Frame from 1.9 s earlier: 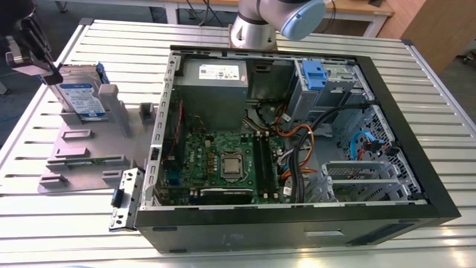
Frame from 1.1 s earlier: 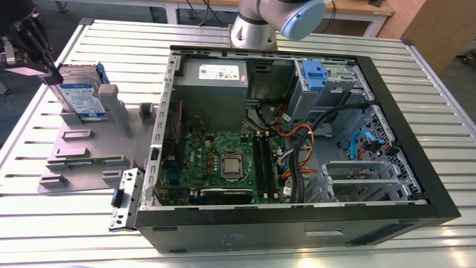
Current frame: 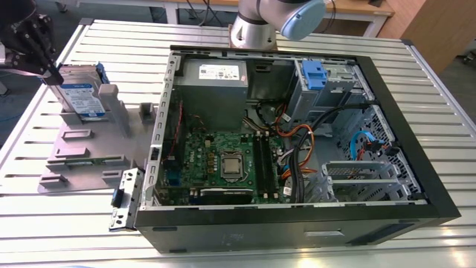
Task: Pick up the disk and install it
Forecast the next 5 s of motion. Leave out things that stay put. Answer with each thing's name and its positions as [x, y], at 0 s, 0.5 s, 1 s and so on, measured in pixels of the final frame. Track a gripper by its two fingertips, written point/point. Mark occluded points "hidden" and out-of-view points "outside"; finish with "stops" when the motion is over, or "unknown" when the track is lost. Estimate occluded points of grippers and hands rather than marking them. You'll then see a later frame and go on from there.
gripper: [60, 86]/[59, 86] [60, 86]/[59, 86] [60, 86]/[59, 86] [59, 85]/[59, 85] [59, 85]/[59, 85] [59, 85]/[59, 85] [59, 85]/[59, 85] [59, 85]/[59, 85] [62, 81]/[56, 89] [64, 77]/[53, 92] [65, 73]/[50, 95]

